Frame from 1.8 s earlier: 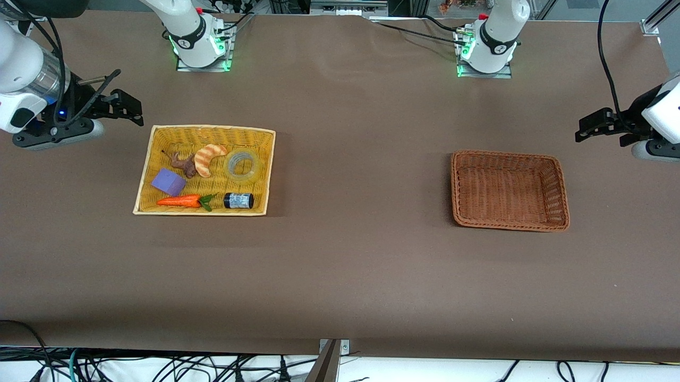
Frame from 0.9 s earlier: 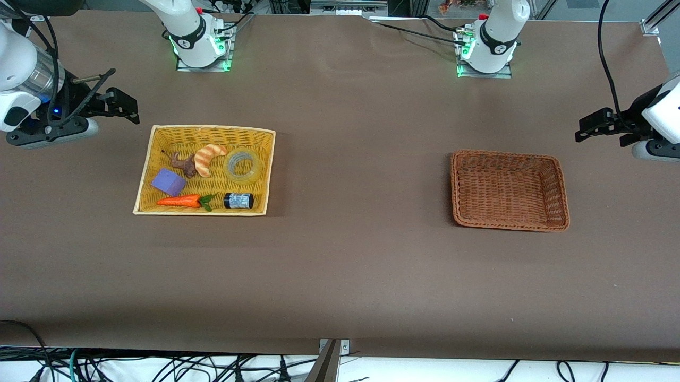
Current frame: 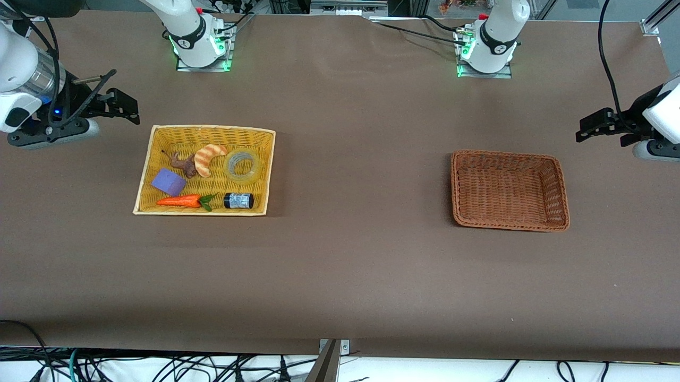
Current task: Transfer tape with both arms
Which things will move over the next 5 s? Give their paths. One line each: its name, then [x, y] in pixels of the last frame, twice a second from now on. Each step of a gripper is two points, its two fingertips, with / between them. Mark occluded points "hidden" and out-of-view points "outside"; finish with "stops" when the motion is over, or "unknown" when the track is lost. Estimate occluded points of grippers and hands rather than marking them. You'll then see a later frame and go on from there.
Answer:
yellowish tape roll: [242, 166] [242, 166] [242, 166] [242, 166] [242, 166] [242, 166] [242, 166] [248, 166] [284, 160] [345, 154] [355, 159]
robot's left gripper: [579, 137]/[620, 142] [579, 137]/[620, 142] [579, 137]/[620, 142] [579, 137]/[620, 142] [579, 137]/[620, 142] [577, 140]/[617, 144] [553, 163]/[589, 167] [538, 189]/[572, 193] [525, 196]/[558, 201] [488, 198]/[520, 202] [438, 191]/[469, 193]
robot's right gripper: [97, 130]/[137, 121] [100, 130]/[140, 121] [101, 131]/[141, 122] [136, 148]/[173, 140] [179, 167]/[210, 162] [210, 167]/[237, 164] [220, 168]/[235, 166] [225, 168]/[232, 167] [261, 159]/[268, 159] [337, 152]/[343, 152] [354, 161]/[360, 162]

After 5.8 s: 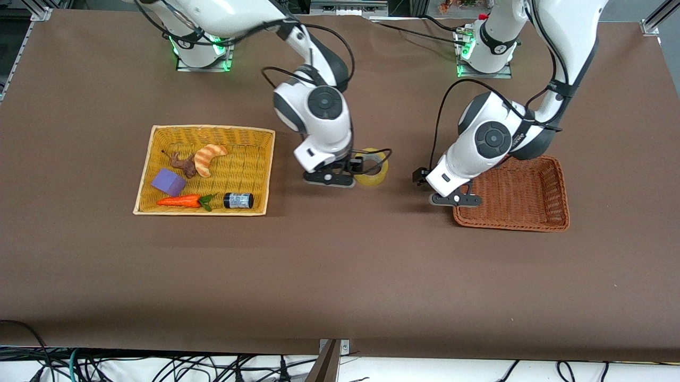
yellowish tape roll: [370, 167] [370, 167] [370, 167] [370, 167] [370, 167] [370, 167] [376, 170] [398, 179] [459, 183] [486, 192] [486, 193]
robot's left gripper: [418, 182]/[447, 184] [406, 175]/[434, 174] [392, 167]/[420, 165] [382, 166]/[409, 163] [372, 164]/[399, 162] [374, 167]/[398, 166] [384, 171]/[390, 170] [411, 179]/[417, 180] [483, 189]/[490, 191] [503, 198]/[510, 200] [495, 197]/[501, 199]
robot's right gripper: [324, 172]/[351, 174] [232, 166]/[267, 163] [142, 156]/[179, 148] [118, 146]/[154, 136] [103, 125]/[141, 116] [101, 124]/[139, 116] [102, 124]/[140, 116] [103, 126]/[140, 118] [104, 127]/[141, 119] stops

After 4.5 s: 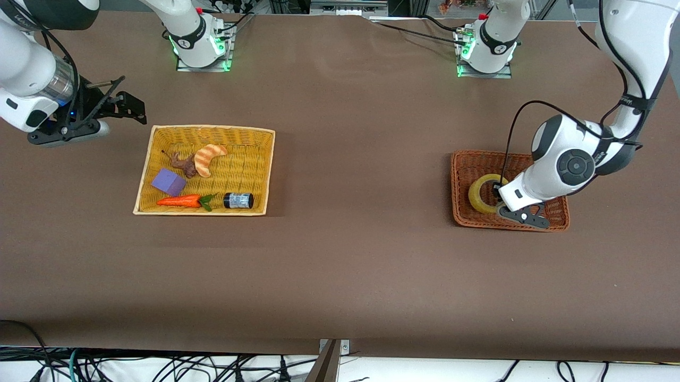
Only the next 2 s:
robot's left gripper: [501, 198]/[508, 200] [495, 198]/[501, 200] [508, 196]/[535, 203] [561, 163]/[605, 170] [585, 126]/[627, 129]

